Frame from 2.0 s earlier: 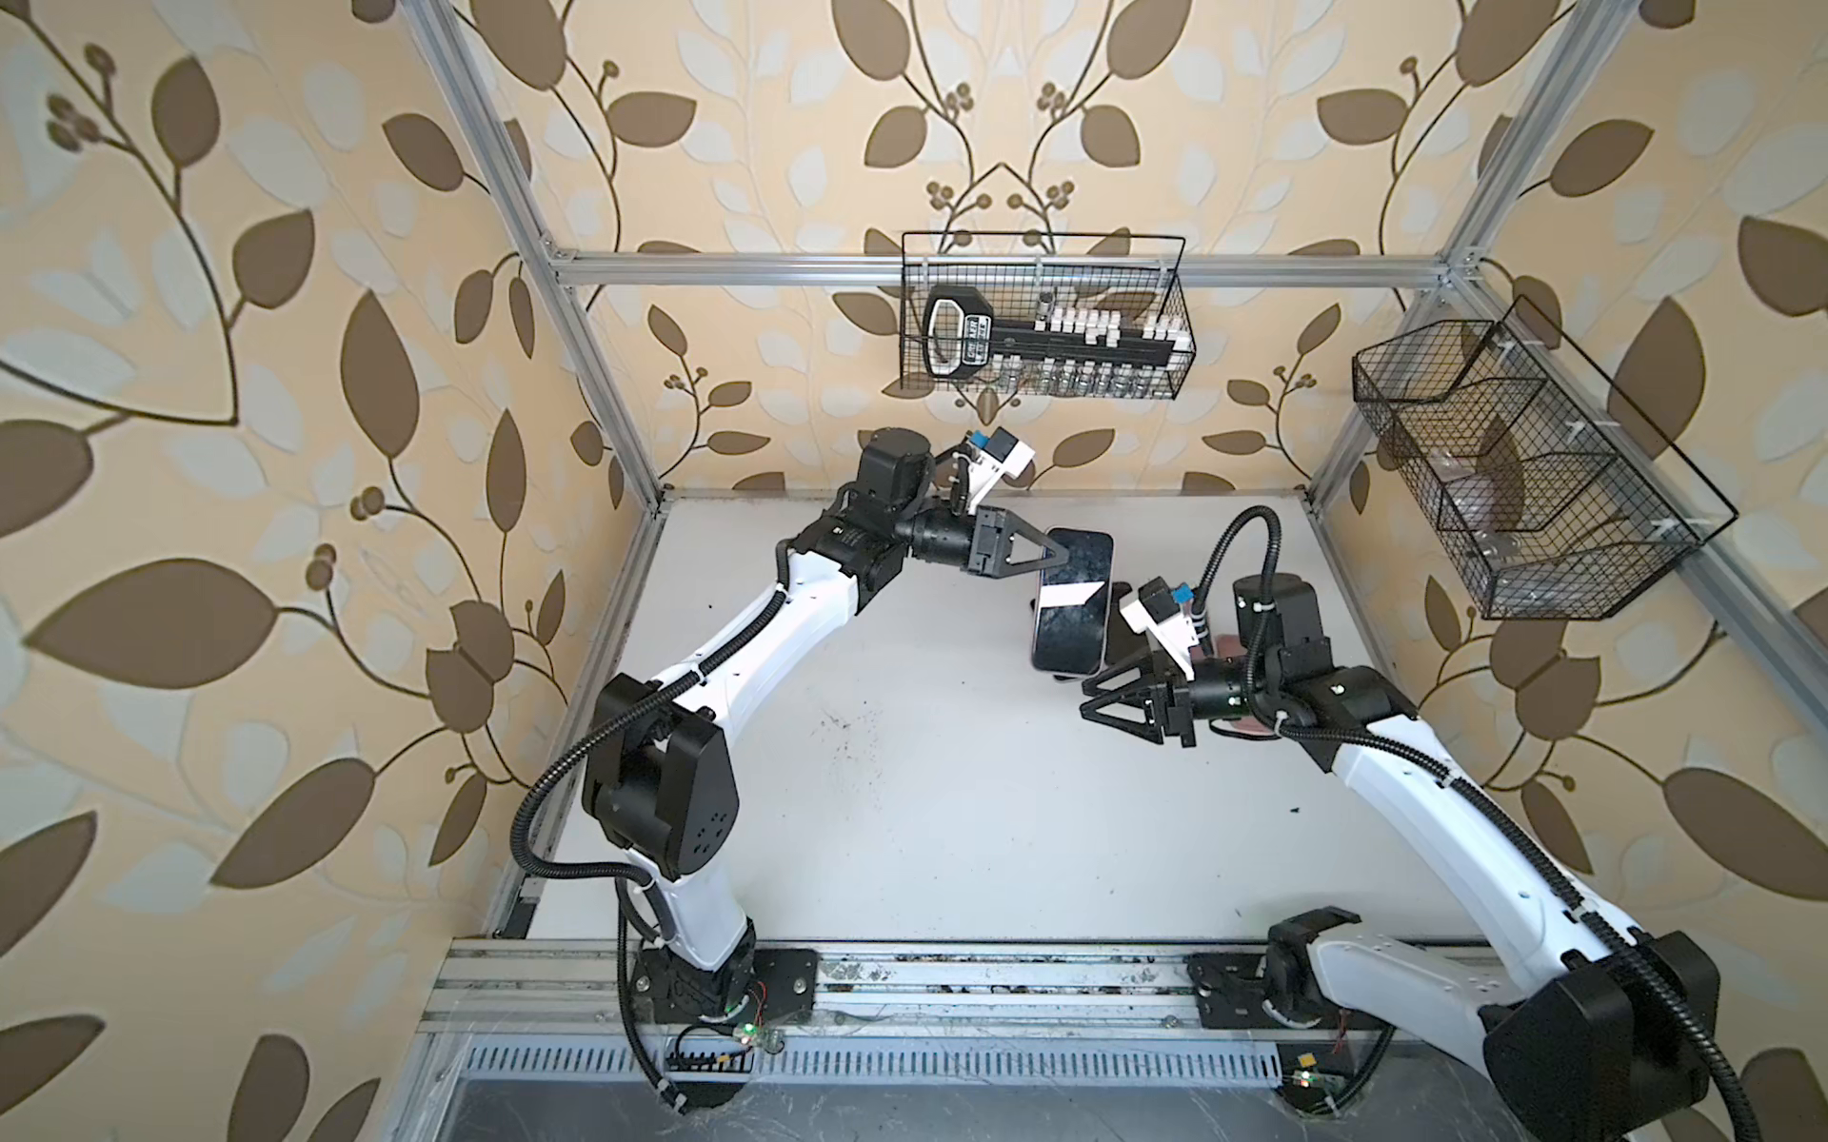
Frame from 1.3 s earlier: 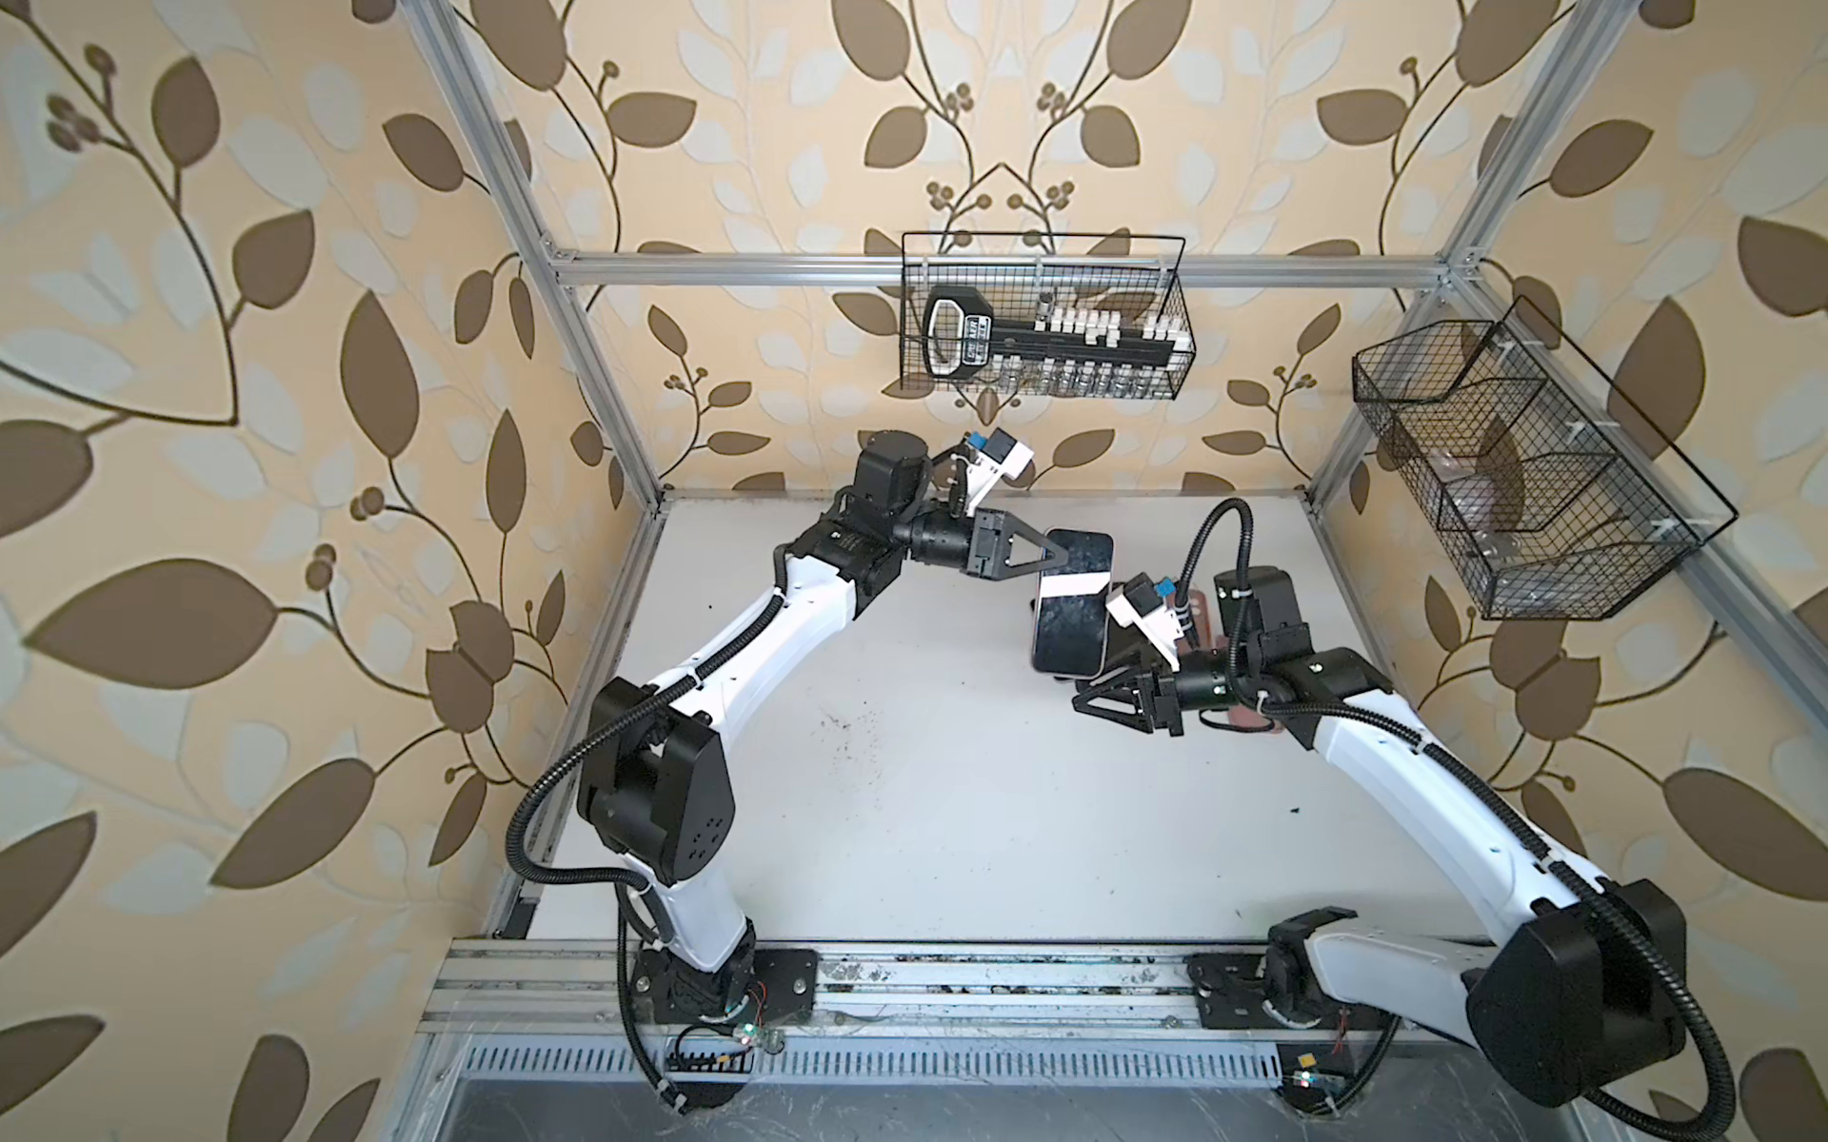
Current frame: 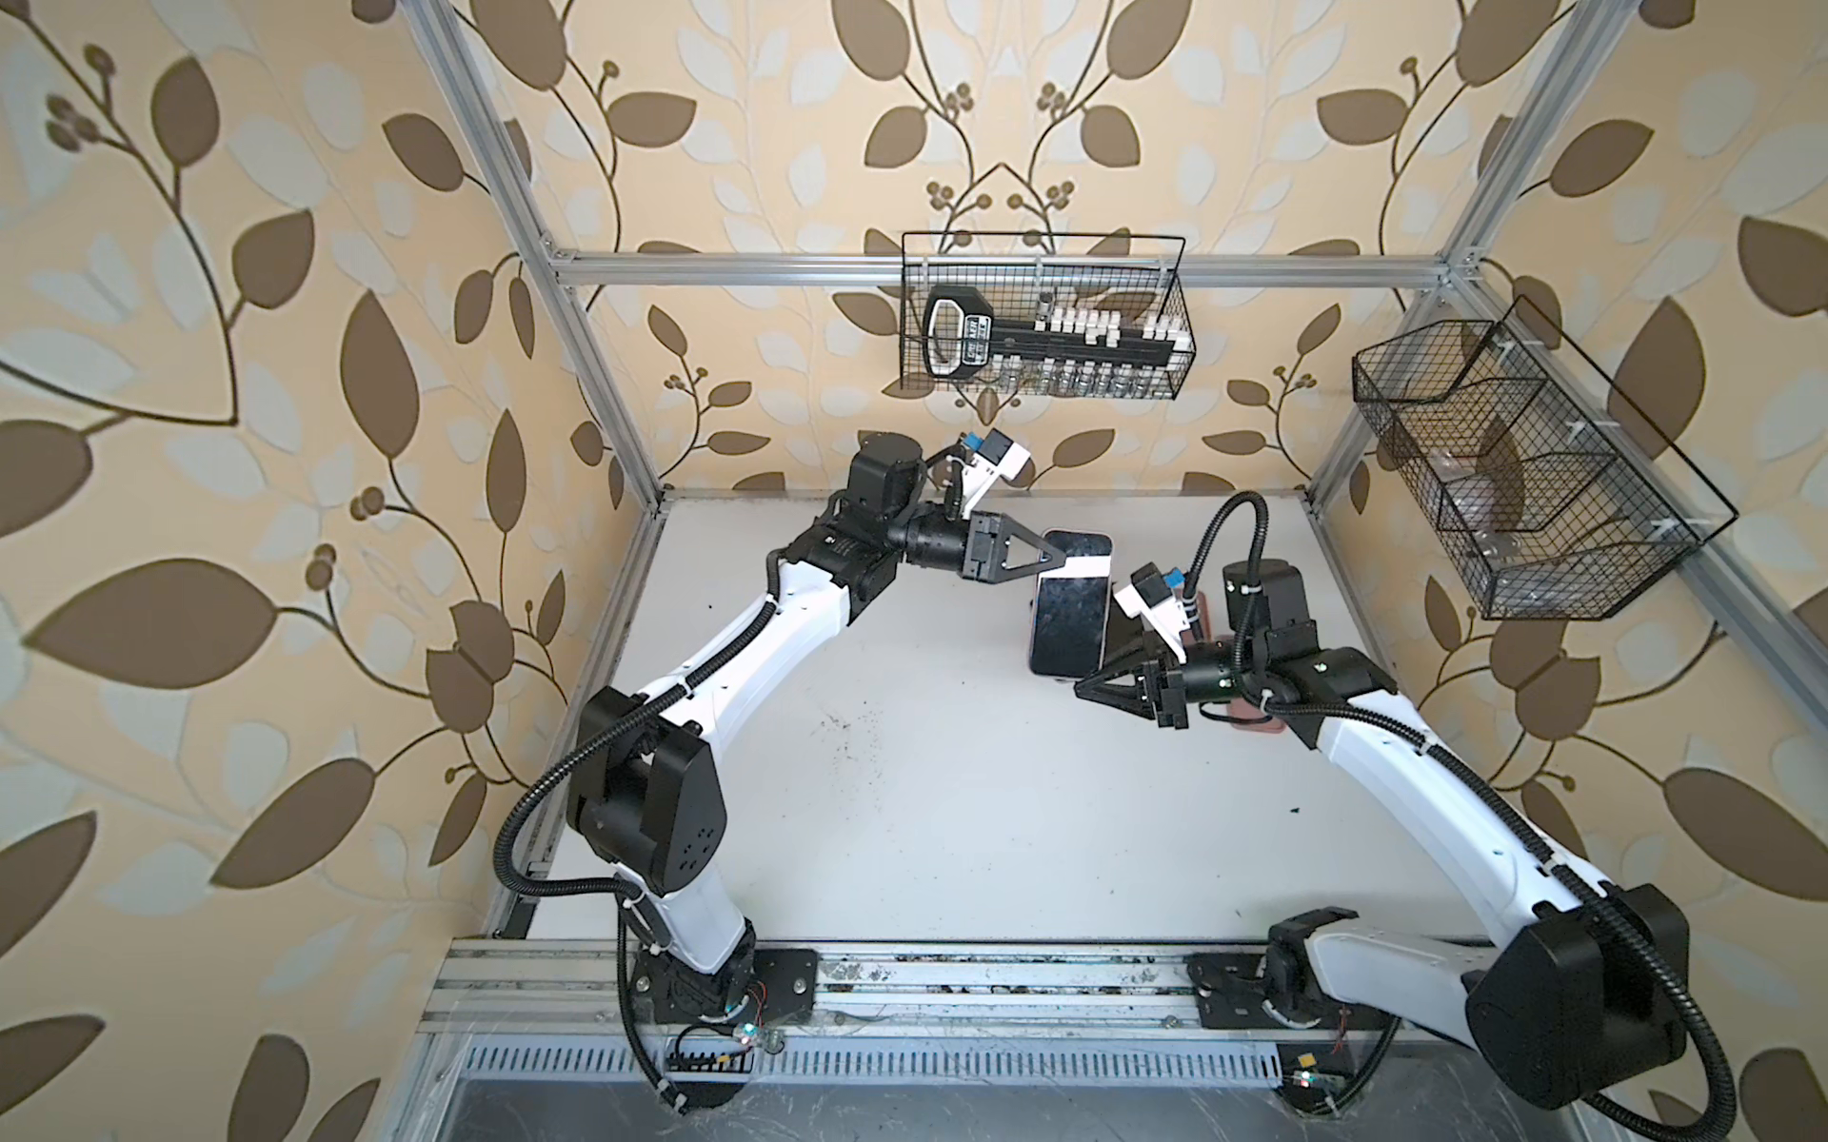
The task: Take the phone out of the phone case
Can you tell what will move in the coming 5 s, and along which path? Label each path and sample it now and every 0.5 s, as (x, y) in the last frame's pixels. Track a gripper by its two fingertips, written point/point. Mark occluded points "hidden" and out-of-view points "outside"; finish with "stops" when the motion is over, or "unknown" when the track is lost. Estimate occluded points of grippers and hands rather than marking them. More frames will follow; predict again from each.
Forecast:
black smartphone: (1071, 605) (1071, 598) (1071, 590) (1071, 582) (1066, 554) (1026, 558) stops
pink phone case: (1071, 605) (1071, 599) (1071, 592) (1071, 585) (1066, 557) (1026, 561) stops
robot's left gripper: (1063, 559)/(1065, 560) (1064, 550)/(1066, 549) (1061, 540)/(1062, 537) (1057, 534)/(1058, 530) (1051, 511)/(1051, 507) (977, 528)/(979, 524) stops
robot's right gripper: (1077, 688)/(1077, 682) (1085, 683)/(1084, 678) (1086, 674)/(1085, 670) (1085, 668)/(1084, 662) (1088, 669)/(1089, 662) (1091, 652)/(1097, 643) (1069, 632)/(1076, 630) (1059, 621)/(1065, 620) (1057, 613)/(1063, 611) (1064, 611)/(1071, 610) (1070, 608)/(1076, 605)

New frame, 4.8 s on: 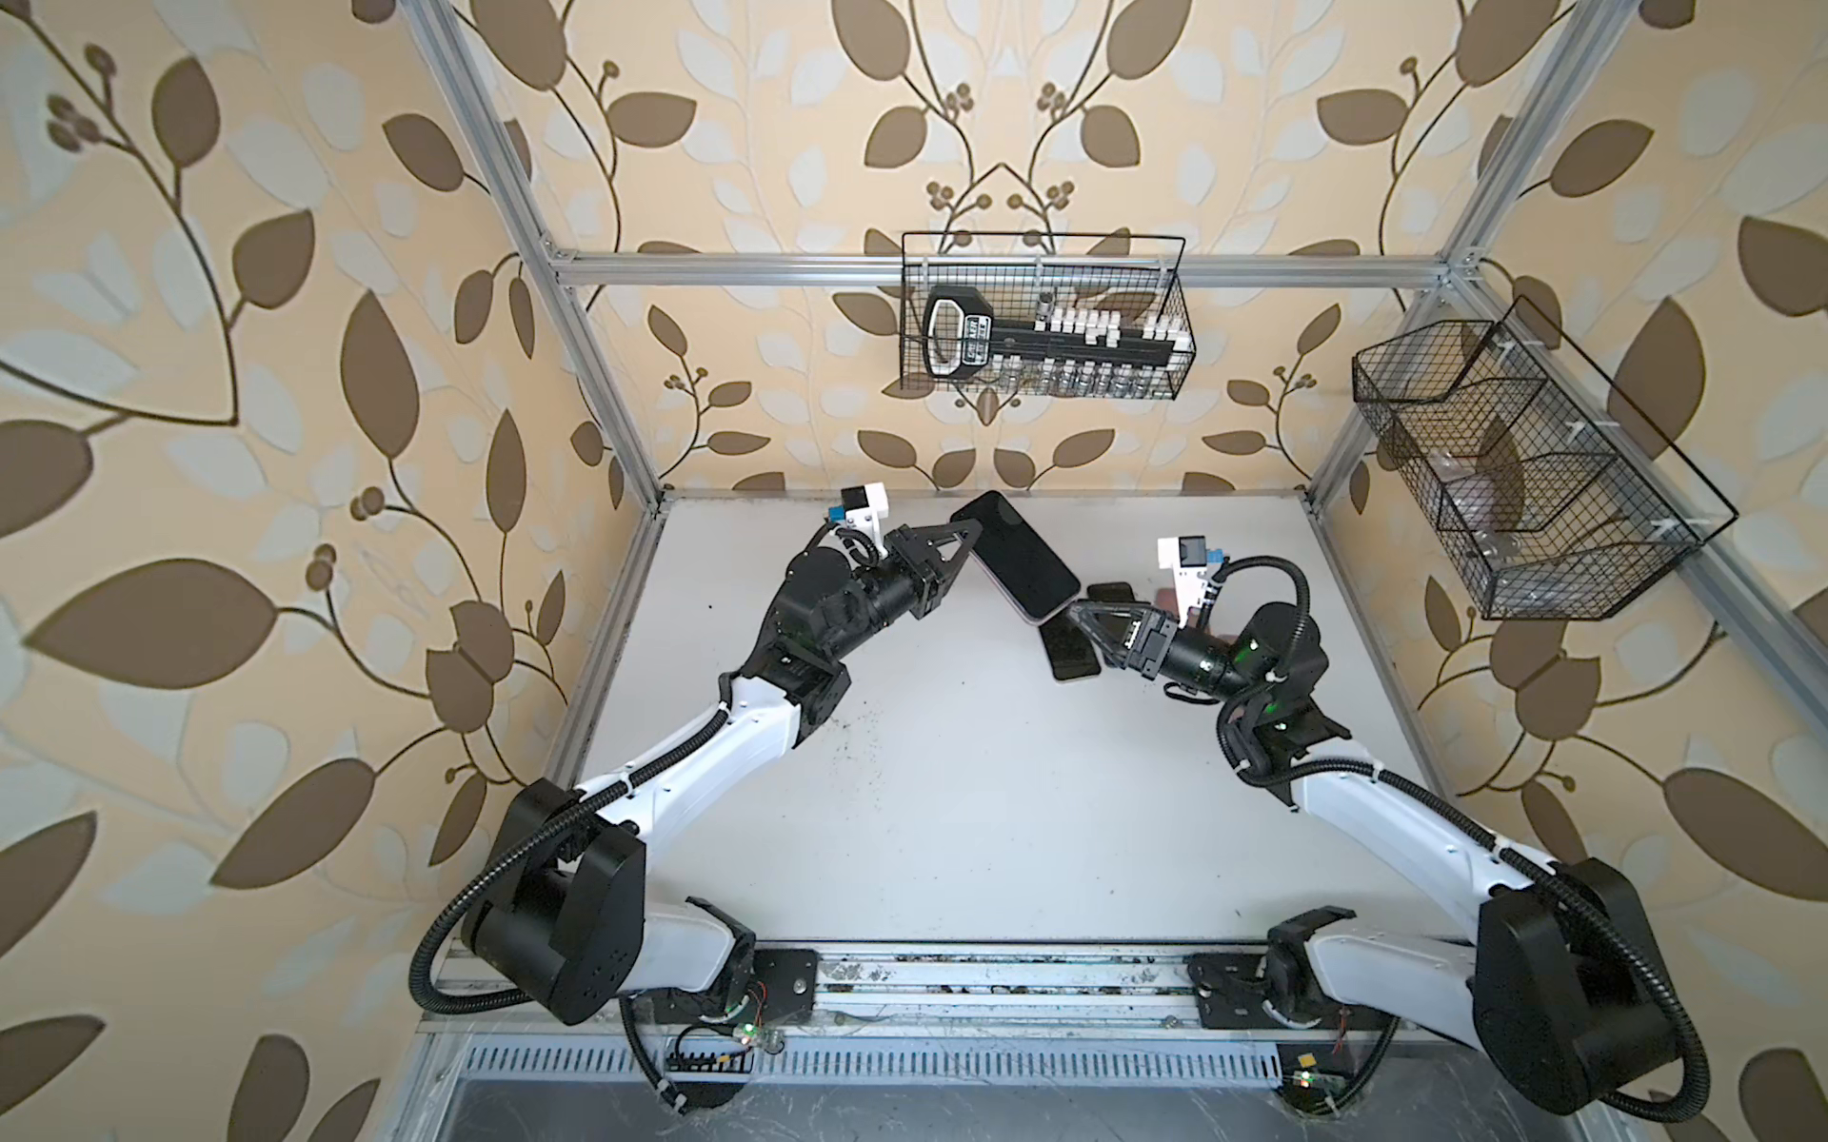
black smartphone: (1017, 557) (1019, 559) (1020, 560) (1023, 556) (1025, 555) (1027, 554) (1030, 554) (1035, 554) (1040, 550) (1046, 545) (1051, 537)
pink phone case: (1017, 557) (1019, 559) (1020, 560) (1023, 557) (1025, 557) (1027, 557) (1030, 556) (1035, 555) (1040, 550) (1046, 545) (1051, 537)
robot's left gripper: (976, 530)/(978, 526) (981, 532)/(983, 528) (981, 532)/(983, 528) (984, 525)/(985, 520) (984, 525)/(986, 520) (987, 527)/(988, 523) (988, 527)/(990, 523) (992, 526)/(993, 522) (1003, 521)/(1004, 517) stops
robot's right gripper: (1070, 608)/(1077, 605) (1068, 606)/(1073, 604) (1070, 609)/(1077, 607) (1073, 611)/(1080, 613) (1084, 611)/(1089, 609) (1076, 614)/(1081, 614) (1077, 612)/(1082, 612) (1077, 611)/(1082, 610) (1077, 606)/(1080, 607) (1093, 596)/(1091, 598) (1104, 584)/(1097, 592)

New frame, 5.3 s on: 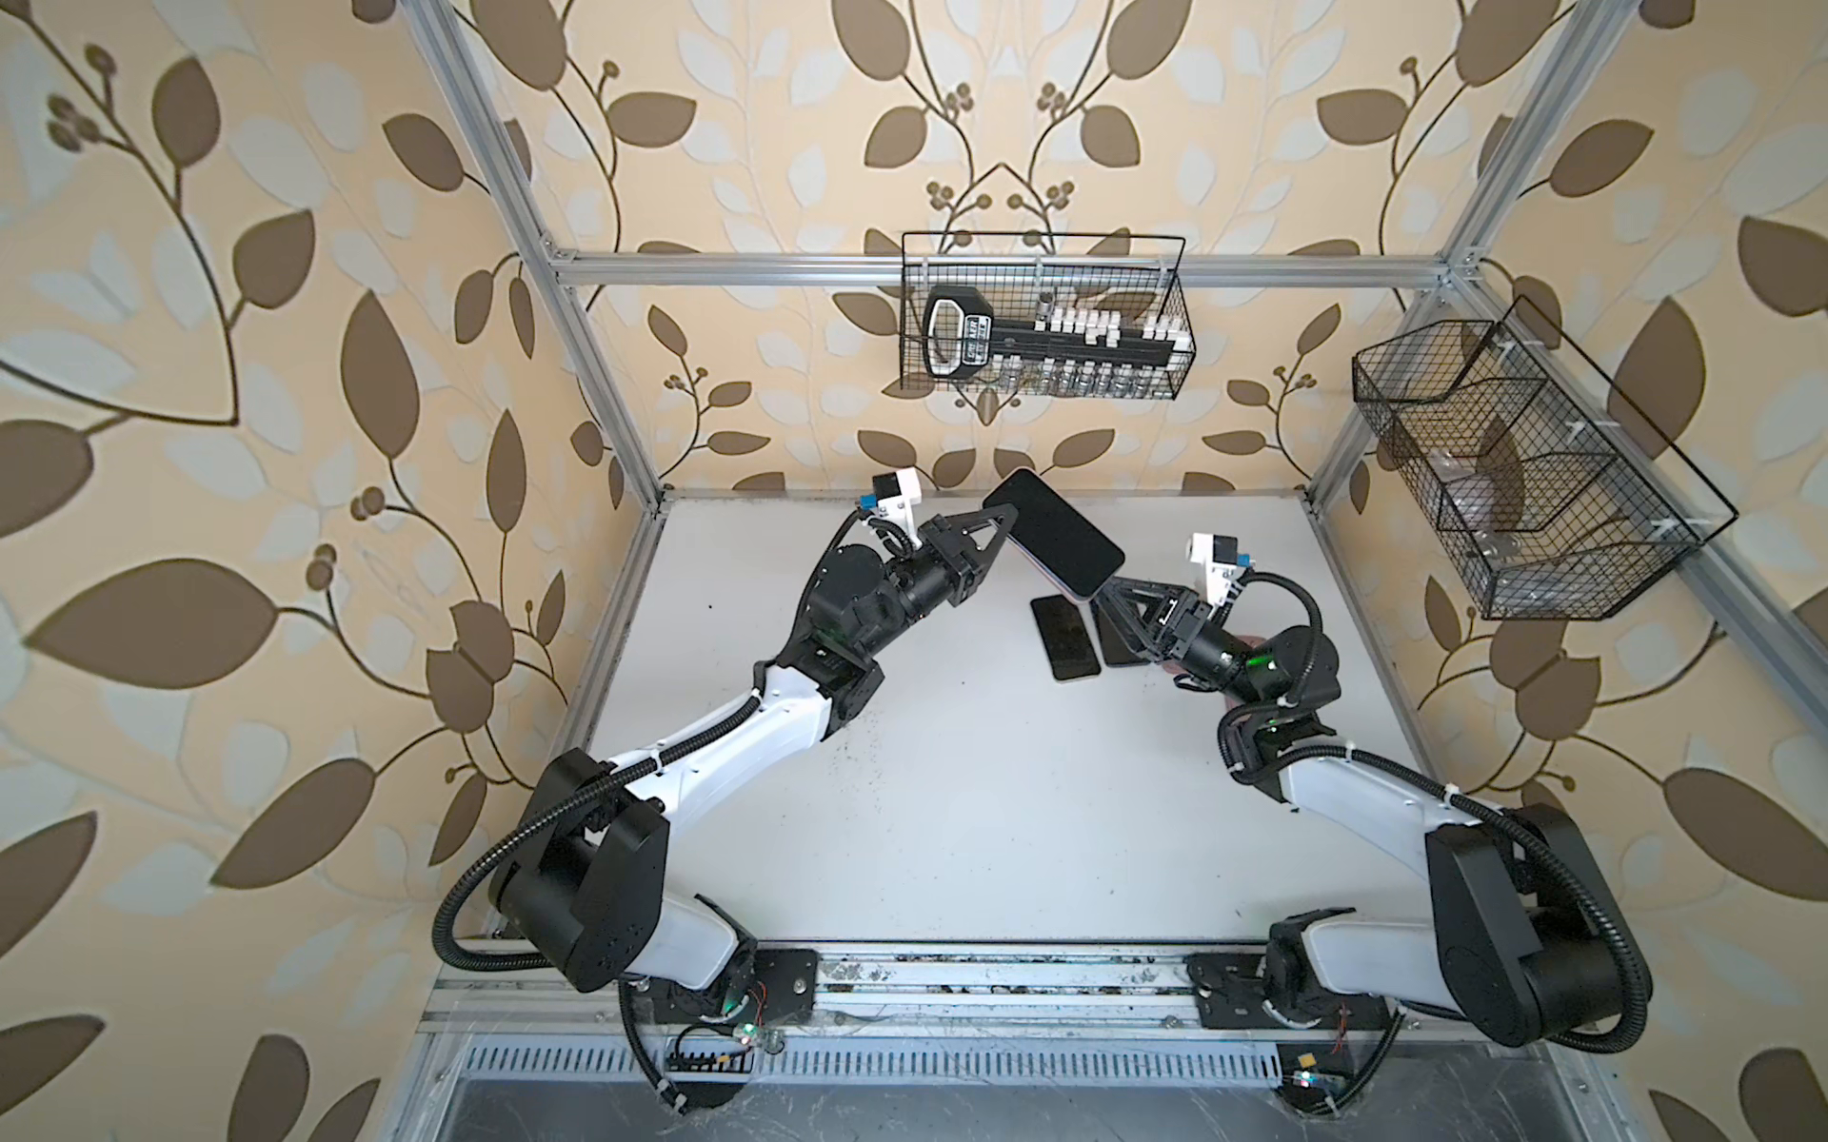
black smartphone: (1054, 534) (1071, 545) (1071, 558) (1071, 568) (1071, 565) (1071, 562) (1064, 567) (1065, 562) (1068, 560) (1065, 570) (1064, 574)
pink phone case: (1054, 537) (1071, 545) (1071, 558) (1071, 568) (1071, 567) (1071, 565) (1064, 570) stops
robot's left gripper: (1015, 517)/(1016, 513) (1033, 524)/(1034, 520) (1047, 539)/(1048, 535) (1029, 537)/(1032, 533) (1034, 532)/(1037, 528) (1033, 532)/(1036, 528) (1021, 544)/(1031, 526) (1005, 580)/(1024, 544) (1047, 626)/(1066, 570) (1055, 627)/(1068, 569) (1061, 631)/(1074, 573)

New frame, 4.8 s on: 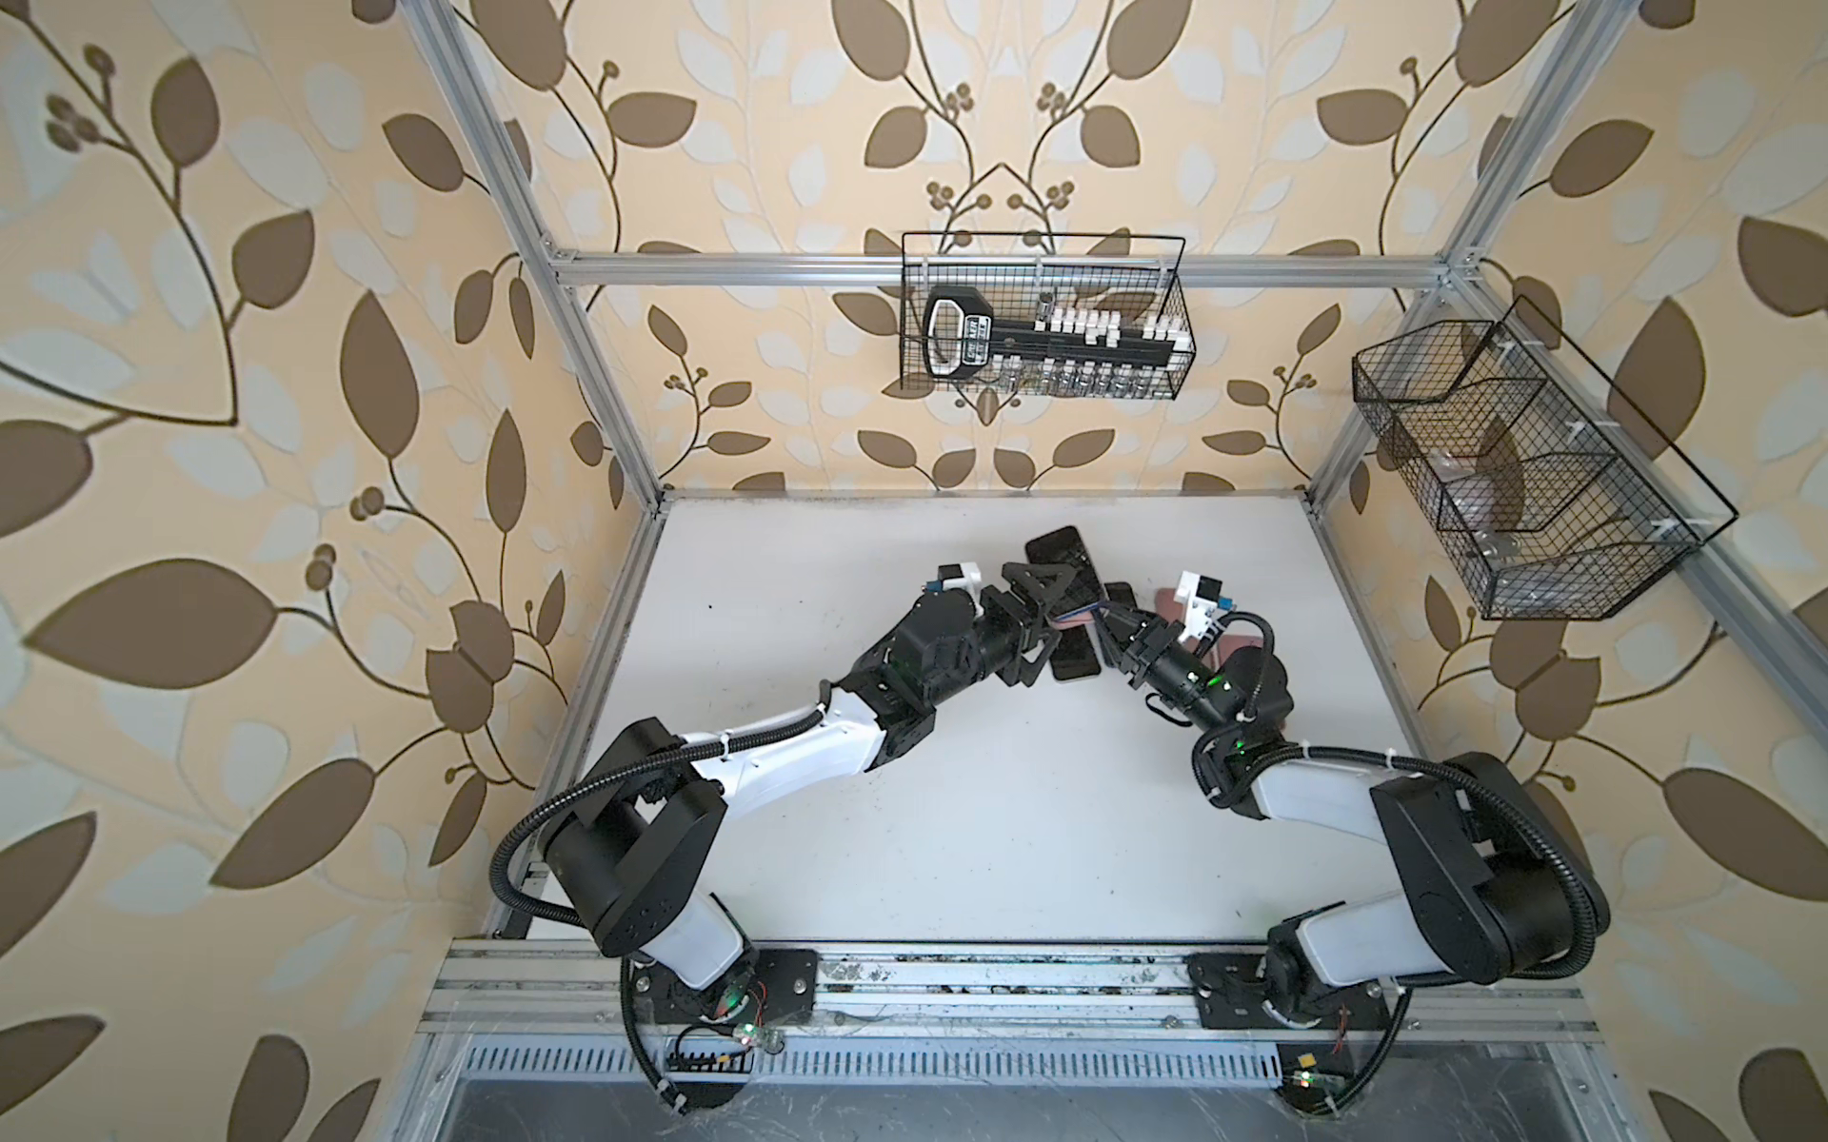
black smartphone: (1065, 574) (1063, 575) (1066, 579) (1070, 584) (1068, 587) (1066, 590) (1065, 591) (1083, 591) (1049, 567) (971, 592) (977, 609)
pink phone case: (1065, 577) (1063, 580) (1066, 583) (1070, 590) (1068, 594) (1066, 599) (1065, 602) (1074, 614) (1099, 646) (1141, 686) (1120, 737)
robot's left gripper: (1057, 629)/(1070, 570) (1078, 634)/(1092, 576) (1073, 628)/(1087, 570) (1071, 626)/(1084, 573) (1066, 625)/(1077, 584) (1063, 621)/(1066, 592) (1065, 611)/(1066, 606) (1086, 615)/(1087, 610) (1066, 587)/(1066, 583) (969, 617)/(971, 613) (974, 634)/(976, 630)
robot's right gripper: (1091, 602)/(1091, 604) (1091, 604)/(1091, 606) (1093, 612)/(1093, 614) (1093, 615)/(1093, 617) (1091, 618)/(1091, 620) (1086, 624)/(1086, 626) (1086, 628)/(1086, 629) (1089, 648)/(1090, 650) (1104, 675)/(1106, 677) (1163, 722)/(1164, 724) (1147, 752)/(1170, 776)

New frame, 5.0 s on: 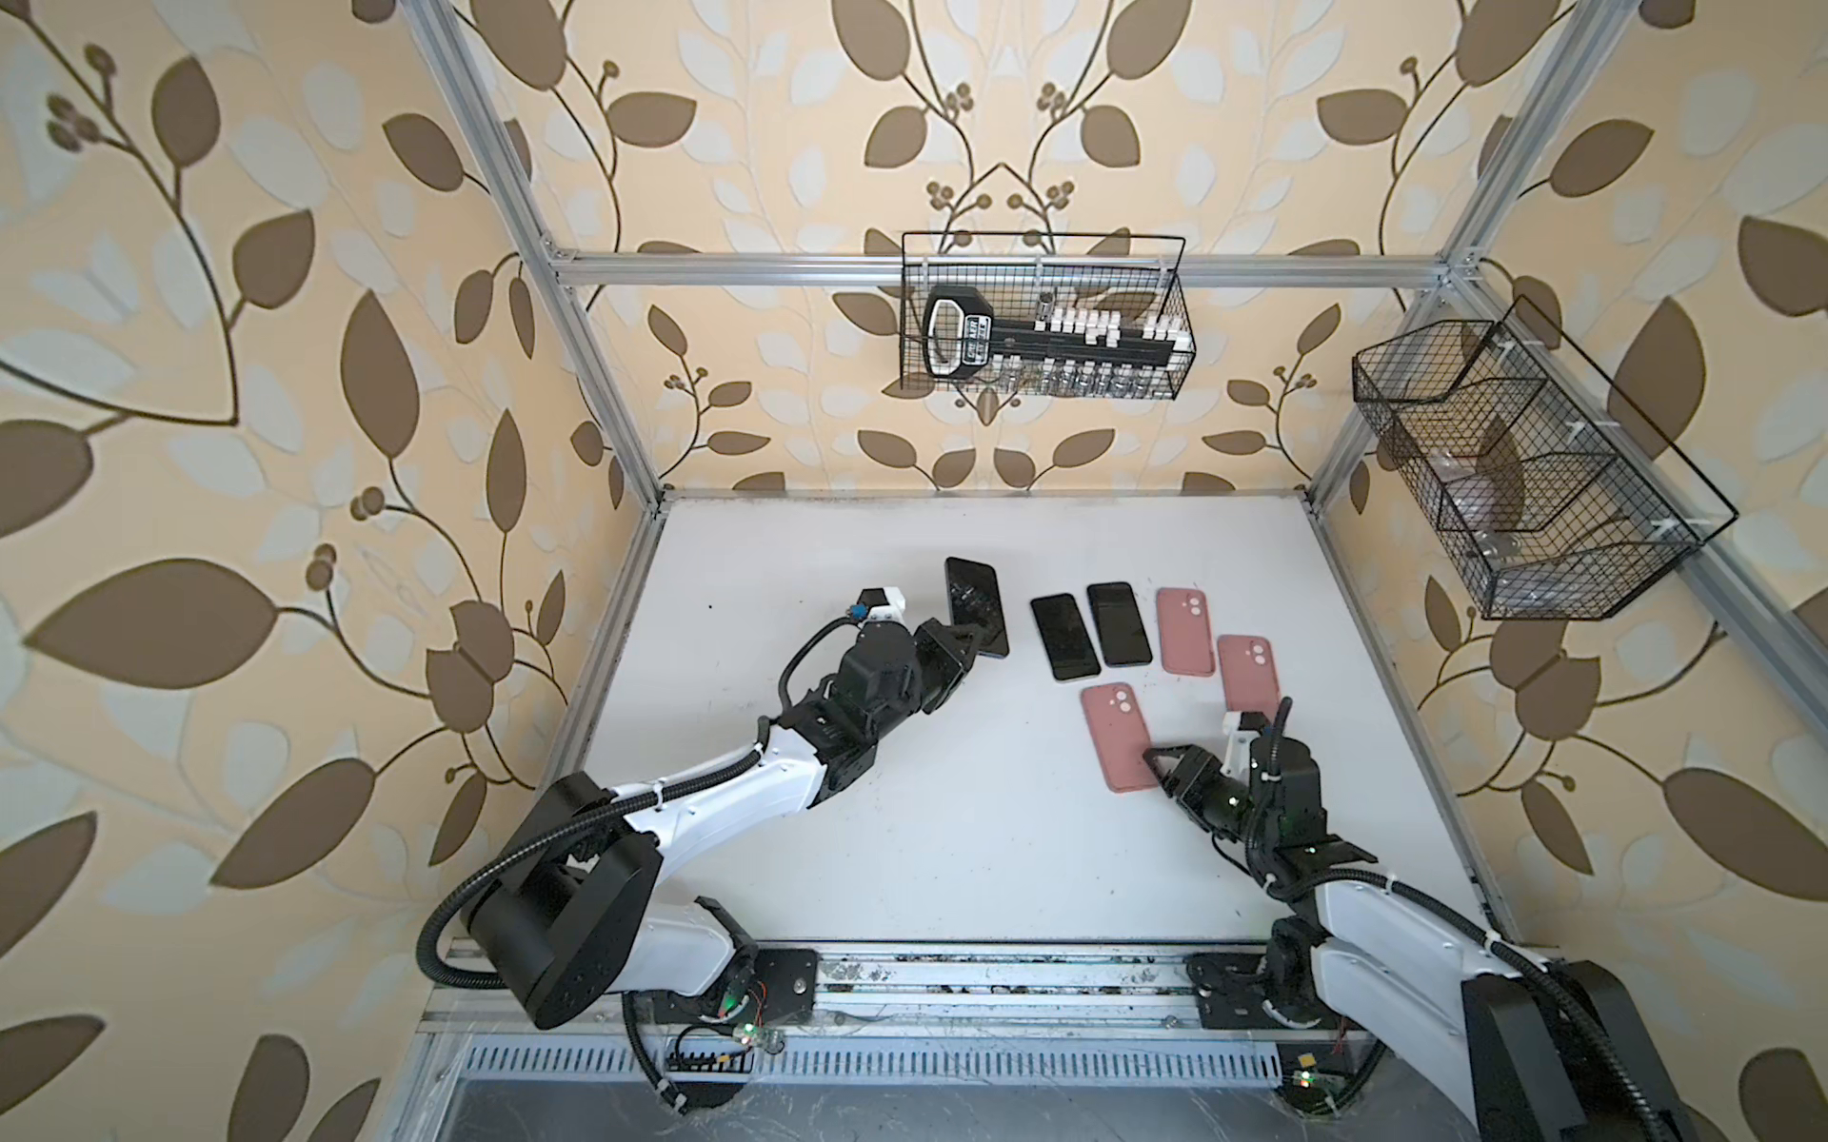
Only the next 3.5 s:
black smartphone: (977, 608) (985, 626) (992, 651) stops
robot's left gripper: (974, 633)/(976, 629) (988, 653)/(990, 649) (992, 674)/(994, 671) (983, 684)/(999, 664) (957, 693)/(994, 654) (827, 634)/(896, 610) (691, 688)/(763, 667) (700, 689)/(767, 671)
robot's right gripper: (1148, 755)/(1168, 777) (1165, 711)/(1201, 740) (1172, 703)/(1212, 731) (1174, 692)/(1216, 719) (1175, 674)/(1226, 702) (1187, 626)/(1245, 645) (1192, 647)/(1256, 654) (1176, 663)/(1245, 659)

